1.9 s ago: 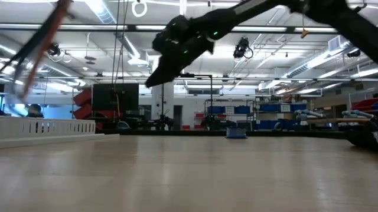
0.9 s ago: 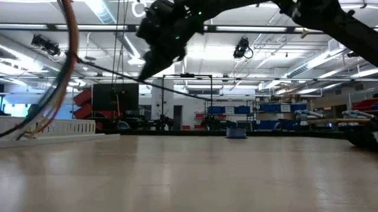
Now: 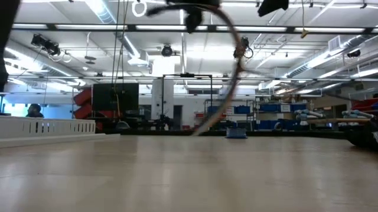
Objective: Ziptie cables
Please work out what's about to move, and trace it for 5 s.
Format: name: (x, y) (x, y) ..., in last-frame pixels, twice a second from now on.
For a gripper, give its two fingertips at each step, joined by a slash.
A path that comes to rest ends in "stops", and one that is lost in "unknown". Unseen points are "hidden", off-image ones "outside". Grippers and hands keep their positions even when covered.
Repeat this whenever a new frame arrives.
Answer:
multicolored cable bundle with zip ties: (220, 54) (275, 74) (252, 97) (230, 120) (211, 139) stops
white slotted cable duct: (39, 128) (39, 128) (39, 128) (39, 128) (39, 128) (39, 128) (39, 128) (39, 128) (49, 117) (61, 103) (76, 72)
robot's left gripper: (222, 2)/(222, 2) (230, 37)/(230, 37) (174, 120)/(174, 120) (173, 122)/(169, 117) (148, 59)/(147, 56) (108, 69)/(113, 68) (76, 105)/(81, 106) (64, 119)/(69, 123) (63, 131)/(67, 133) (88, 122)/(88, 122) (157, 36)/(157, 36)
robot's right gripper: (257, 13)/(258, 15) (255, 34)/(255, 37) (253, 46)/(253, 49) (250, 44)/(251, 47) (251, 45)/(252, 48) (242, 44)/(242, 48) (234, 58)/(233, 65) (235, 57)/(233, 69) (236, 57)/(233, 68) (237, 59)/(235, 69) (250, 59)/(251, 66)

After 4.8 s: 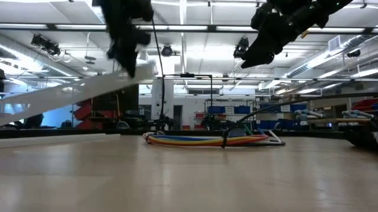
white slotted cable duct: (68, 94) (88, 38) (109, 51) (130, 81) (161, 109) (192, 137) stops
robot's left gripper: (134, 77)/(134, 77) outside outside (186, 67)/(186, 67) (280, 49)/(280, 48) outside (149, 20)/(141, 14) (134, 82)/(129, 82) (151, 117)/(139, 123) (156, 136)/(141, 142) (152, 133)/(151, 133)
robot's right gripper: (242, 59)/(242, 67) (252, 47)/(252, 56) (253, 50)/(254, 60) (251, 50)/(252, 63) (246, 62)/(249, 75) (246, 62)/(249, 75) (250, 61)/(250, 74) (253, 56)/(250, 71) (250, 54)/(247, 69) (250, 55)/(246, 69) (247, 52)/(244, 66)

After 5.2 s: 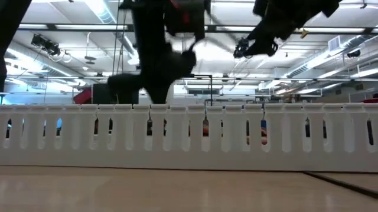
multicolored cable bundle with zip ties: (214, 131) (207, 42) (205, 36) (204, 30) (199, 28) (195, 32) (196, 31) (175, 33) (168, 39) (183, 46) (198, 53)
white slotted cable duct: (192, 137) (174, 135) (174, 135) (174, 135) (174, 135) (174, 135) (174, 135) (178, 135) (183, 135) (187, 136) (190, 137)
robot's left gripper: (161, 110)/(161, 110) (184, 13)/(184, 13) outside outside outside outside outside (78, 24)/(78, 24) (12, 33)/(12, 33) (8, 41)/(8, 41) (45, 91)/(45, 91)
robot's right gripper: (247, 37)/(243, 53) outside/(267, 22) (268, 37)/(262, 51) (220, 47)/(225, 49) (197, 44)/(204, 49) (197, 51)/(201, 52) (224, 48)/(224, 48) (245, 68)/(245, 69) (243, 72)/(242, 72) (254, 76)/(253, 77) (307, 67)/(305, 68)

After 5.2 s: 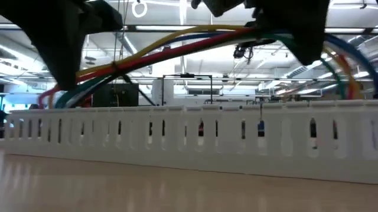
multicolored cable bundle with zip ties: (204, 55) (207, 61) (210, 66) (213, 72) (198, 79) (184, 86) (175, 92) (171, 97) (170, 102) (169, 106) (168, 108)
white slotted cable duct: (192, 138) (192, 139) (192, 141) (192, 143) (189, 144) (184, 146) (175, 147) (172, 146) (174, 143) (176, 141) (176, 140)
robot's left gripper: (58, 89)/(58, 89) (61, 91)/(61, 91) (63, 102)/(63, 102) (65, 100)/(65, 100) (50, 93)/(50, 93) (56, 90)/(56, 90) (56, 99)/(56, 99) (58, 99)/(58, 99) (62, 100)/(62, 100) (57, 98)/(57, 98) (47, 97)/(47, 97)
robot's right gripper: (334, 58)/(332, 59) outside outside/(360, 64) outside outside outside outside (317, 129)/(317, 129) (277, 28)/(277, 28) outside (333, 71)/(333, 71)

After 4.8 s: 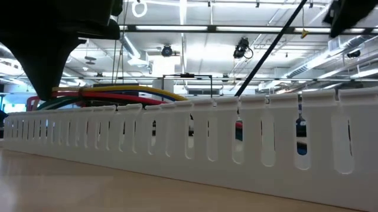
multicolored cable bundle with zip ties: (168, 108) (167, 108) (166, 109) (165, 109) (163, 109) (176, 82) (173, 67) (165, 73) (165, 75) (164, 77) (162, 79)
white slotted cable duct: (176, 140) (176, 140) (174, 140) (173, 140) (168, 143) (170, 146) (171, 146) (168, 147) (168, 147) (164, 147) (159, 147)
robot's left gripper: (48, 97)/(48, 97) (44, 98)/(44, 98) (43, 98)/(43, 98) (41, 99)/(41, 99) (43, 99)/(43, 99) (45, 99)/(45, 99) (42, 98)/(42, 98) (36, 98)/(36, 98) stops
robot's right gripper: (334, 39)/(334, 39) (320, 88)/(318, 91) (362, 121)/(325, 142) outside/(340, 184) (342, 148)/(342, 148) outside outside outside outside outside outside

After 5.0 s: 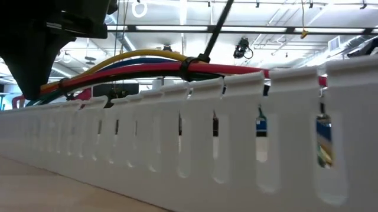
multicolored cable bundle with zip ties: (162, 79) (161, 93) (161, 103) (161, 104) (155, 104) (156, 104) (154, 105) (143, 106) (134, 110) (132, 110) (134, 113)
white slotted cable duct: (159, 147) (142, 140) (131, 136) (133, 136) (134, 136) (137, 137) (134, 135) (124, 133) (135, 134) (141, 134) (143, 134)
robot's left gripper: (35, 98)/(35, 98) (36, 97)/(36, 97) (36, 96)/(36, 96) (30, 98)/(30, 98) (25, 98)/(25, 98) (24, 100)/(24, 100) (23, 100)/(23, 100) (11, 104)/(11, 104) (5, 113)/(5, 113) (7, 113)/outside (19, 98)/outside
robot's right gripper: outside (303, 166)/(303, 166) (306, 91)/(306, 91) (312, 60)/(312, 60) (295, 92)/(290, 95) (304, 111)/(283, 121) (288, 146)/(287, 145) (290, 145)/(290, 145) (311, 146)/(311, 145) (320, 147)/(320, 147) (328, 149)/(328, 149)

